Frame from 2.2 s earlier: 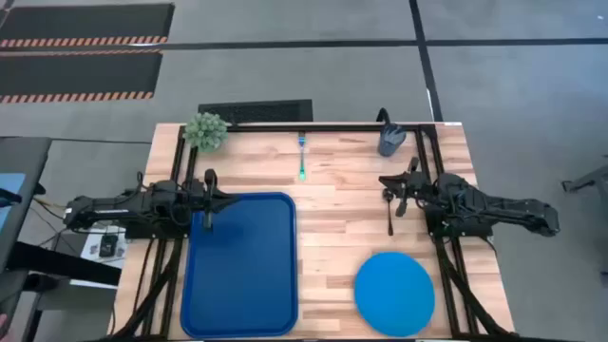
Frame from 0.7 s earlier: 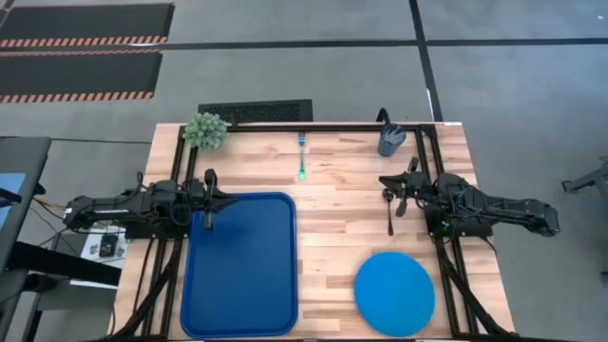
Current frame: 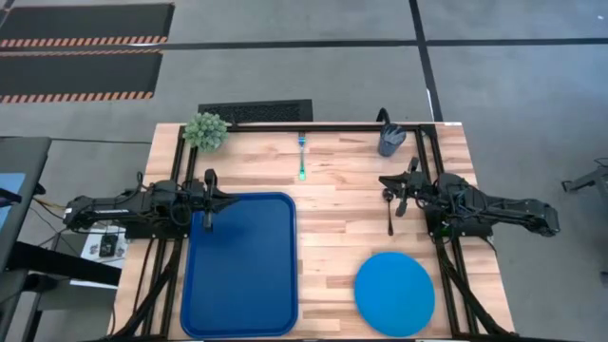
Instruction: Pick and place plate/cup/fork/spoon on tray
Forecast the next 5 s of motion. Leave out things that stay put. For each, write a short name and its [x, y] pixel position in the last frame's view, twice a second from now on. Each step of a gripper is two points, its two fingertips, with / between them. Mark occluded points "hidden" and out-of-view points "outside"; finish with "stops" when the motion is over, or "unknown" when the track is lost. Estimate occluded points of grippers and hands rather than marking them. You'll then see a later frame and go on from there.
dark blue rectangular tray: [240, 263] [240, 263] [240, 263] [240, 263] [240, 263] [240, 263] [241, 263] [243, 262] [244, 262] [255, 259] [291, 245]
robot's right gripper: [378, 180]/[379, 177] [382, 175]/[383, 172] [363, 177]/[363, 177] [328, 184]/[328, 184] [299, 195]/[302, 192] [289, 203]/[294, 197] [292, 226]/[298, 220] [290, 235]/[295, 231] [291, 230]/[294, 228] [294, 211]/[296, 209] [304, 184]/[305, 182]

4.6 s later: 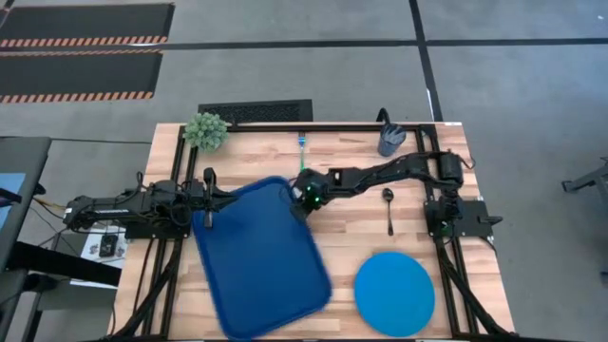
dark blue rectangular tray: [260, 257] [299, 242] [311, 233] [298, 239] [296, 240] [294, 241] [295, 241] [295, 241] [295, 241] [296, 240] [298, 236]
light blue round plate: [394, 294] [407, 295] stops
robot's left gripper: [240, 198]/[240, 198] [240, 198]/[240, 198] [240, 198]/[240, 198] [240, 198]/[240, 198] [240, 198]/[240, 198] [240, 198]/[240, 198] [240, 199]/[240, 199] [240, 203]/[240, 203] [245, 209]/[245, 209] [250, 212]/[250, 212] [252, 211]/[252, 211]
robot's right gripper: [296, 206]/[298, 204] [304, 183]/[305, 182] [292, 173]/[293, 171] [273, 185]/[273, 183] [267, 189]/[267, 187] [269, 191]/[269, 187] [269, 191]/[269, 184] [298, 207]/[298, 206] [322, 224]/[322, 224] [330, 222]/[330, 222] [332, 220]/[332, 220]

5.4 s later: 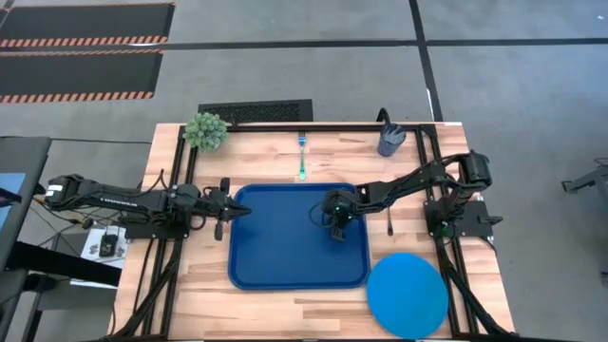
dark blue rectangular tray: [299, 236] [302, 233] [305, 230] [306, 230] [306, 230] [306, 230] [312, 230] [309, 229] stops
robot's left gripper: [252, 211]/[252, 211] [252, 208]/[252, 208] [252, 206]/[252, 206] [252, 207]/[252, 207] [257, 231]/[257, 231] [261, 242]/[261, 242] [262, 241]/[262, 241] [258, 238]/[258, 238] [258, 236]/[258, 236] [256, 230]/[256, 230] [256, 229]/[256, 229]
robot's right gripper: [333, 220]/[333, 220] [335, 220]/[335, 220] [335, 215]/[336, 214] [318, 219]/[318, 219] [319, 236]/[319, 236] [322, 237]/[322, 236] [322, 238]/[322, 237] [321, 236]/[321, 235] [350, 224]/[351, 222] [389, 224]/[395, 221] [387, 219]/[395, 217]

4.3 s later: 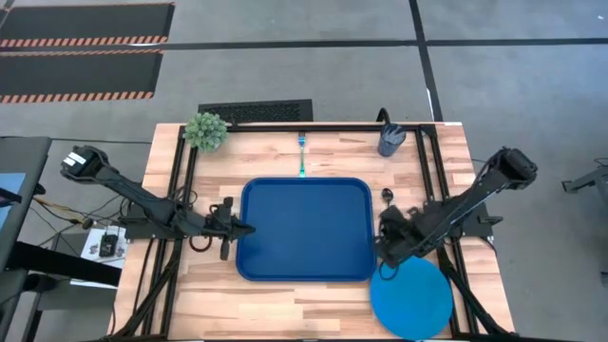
dark metal spoon: [389, 209] [389, 209] [389, 209] [384, 208] [378, 207] [353, 205] [314, 206] [300, 212] [295, 214] [282, 212] [281, 217]
robot's left gripper: [256, 230]/[256, 230] [256, 230]/[256, 230] [256, 229]/[256, 229] [257, 229]/[257, 229] [257, 229]/[257, 229] [258, 230]/[258, 230] [277, 216]/[276, 217] [290, 209]/[289, 219] [264, 213]/[265, 220] [264, 217]/[266, 225] [269, 220]/[269, 221]
robot's right gripper: [382, 225]/[384, 224] [386, 221]/[395, 219] [385, 221]/[392, 220] [389, 220]/[390, 220] [390, 220]/[392, 219] [358, 221]/[359, 220] [316, 214]/[316, 213] [310, 217]/[310, 216] stops

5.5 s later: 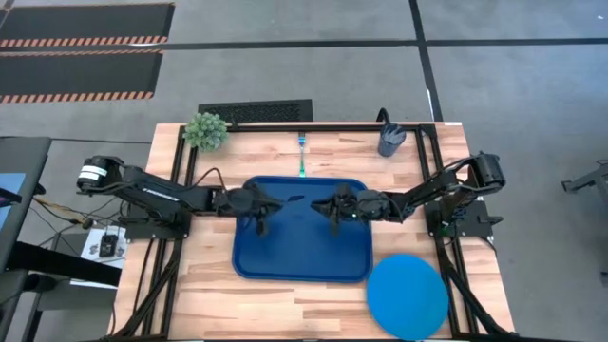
dark metal spoon: [288, 201] [294, 198] [295, 197] [295, 197] [295, 197] [295, 198] [316, 190] [347, 206] [355, 217] [356, 221] [348, 223]
robot's left gripper: [282, 207]/[282, 207] [294, 198]/[294, 198] [294, 198]/[294, 198] [294, 200]/[294, 200] [294, 201]/[294, 201] [294, 201]/[294, 202] [292, 208]/[292, 215] [285, 223]/[285, 228] stops
robot's right gripper: [311, 205]/[312, 201] [298, 201]/[301, 193] [296, 190]/[297, 187] [295, 193]/[296, 188] [294, 195]/[295, 191] [295, 193]/[295, 193] [318, 182]/[318, 182] [351, 203]/[351, 203] [355, 215]/[355, 215] [355, 217]/[356, 217] [356, 218]/[358, 218]

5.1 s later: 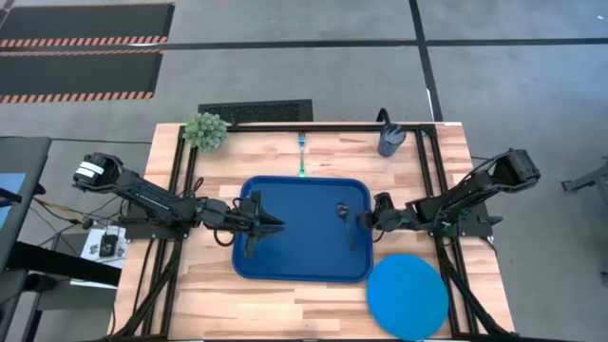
dark metal spoon: [346, 223] [346, 223] [346, 223] [346, 223] [346, 223] [346, 223] [346, 223] [346, 223] [342, 223] [337, 222] [332, 221]
robot's right gripper: [355, 219]/[358, 218] [355, 222]/[358, 220] [347, 241]/[355, 234] [349, 238]/[353, 235] [354, 235]/[354, 235] [352, 227]/[354, 226] [343, 217]/[351, 213] [347, 215]/[350, 213] [344, 214]/[344, 213] [320, 220]/[320, 220] [322, 216]/[325, 214]

